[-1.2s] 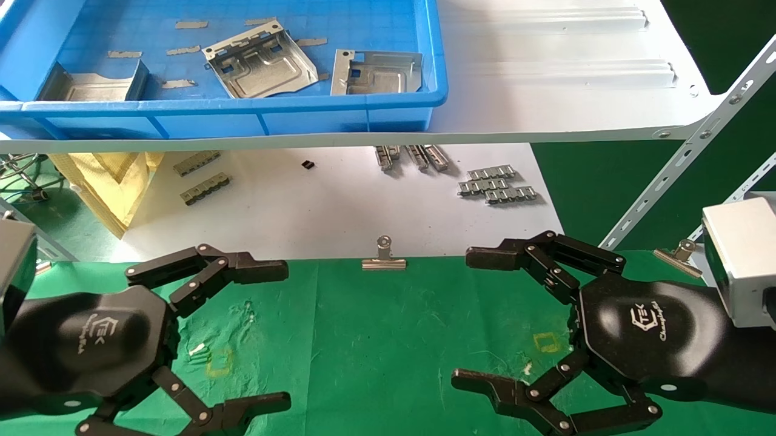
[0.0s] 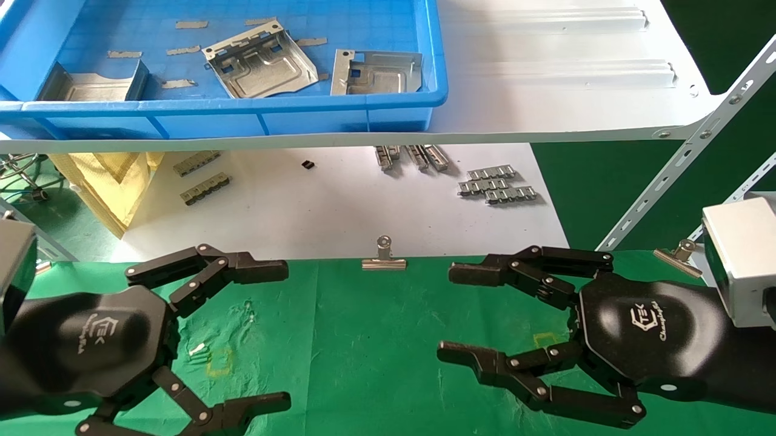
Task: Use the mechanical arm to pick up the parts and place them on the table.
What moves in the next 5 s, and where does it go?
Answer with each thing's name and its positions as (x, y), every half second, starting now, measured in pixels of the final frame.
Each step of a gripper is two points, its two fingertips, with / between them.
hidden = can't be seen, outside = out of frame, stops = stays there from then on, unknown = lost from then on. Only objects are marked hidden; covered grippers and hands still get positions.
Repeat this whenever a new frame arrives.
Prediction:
silver sheet-metal bracket: (261, 61) (261, 61) (261, 61) (261, 61) (261, 61) (261, 61) (258, 64) (253, 38) (249, 11) (264, 50) (238, 178)
robot's left gripper: (287, 385)/(284, 276) (288, 322)/(278, 223) (287, 81)/(256, 10) (279, 29)/outside (256, 51)/outside (242, 66)/(211, 19) (242, 63)/(220, 33) (233, 52)/(225, 41) (231, 6)/outside outside (222, 104)/(220, 93)
robot's right gripper: (449, 359)/(453, 271) (440, 330)/(443, 293) (439, 315)/(440, 306) (439, 313)/(440, 307) (439, 313)/(440, 307) (439, 313)/(440, 307) (439, 313)/(440, 307) (439, 314)/(440, 307) (439, 325)/(442, 297) (446, 353)/(451, 275) (457, 375)/(462, 261)

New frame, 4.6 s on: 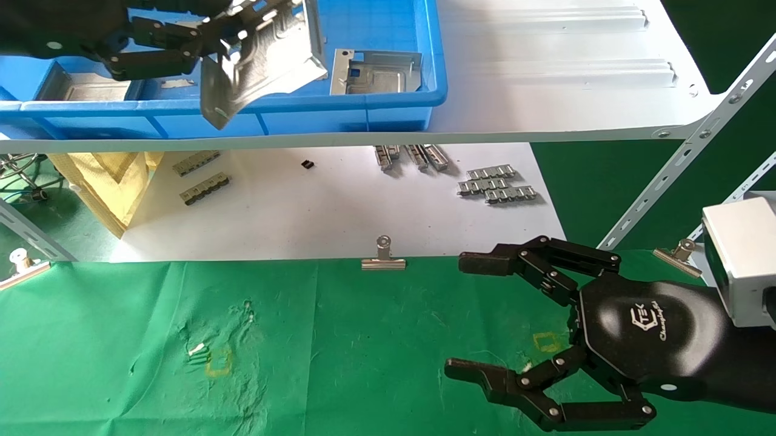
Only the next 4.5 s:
silver sheet-metal bracket: (261, 58) (233, 208) (190, 374) (205, 370) (220, 367) stops
robot's left gripper: outside (221, 151)/(220, 141) (198, 306)/(199, 299) (194, 313)/(194, 308) (206, 333)/(207, 326) (215, 343)/(215, 321) (226, 331)/(219, 286) (232, 338)/(224, 280) (257, 340)/(250, 274) (274, 345)/(268, 270)
robot's right gripper: (448, 358)/(453, 271) (459, 377)/(463, 260) stops

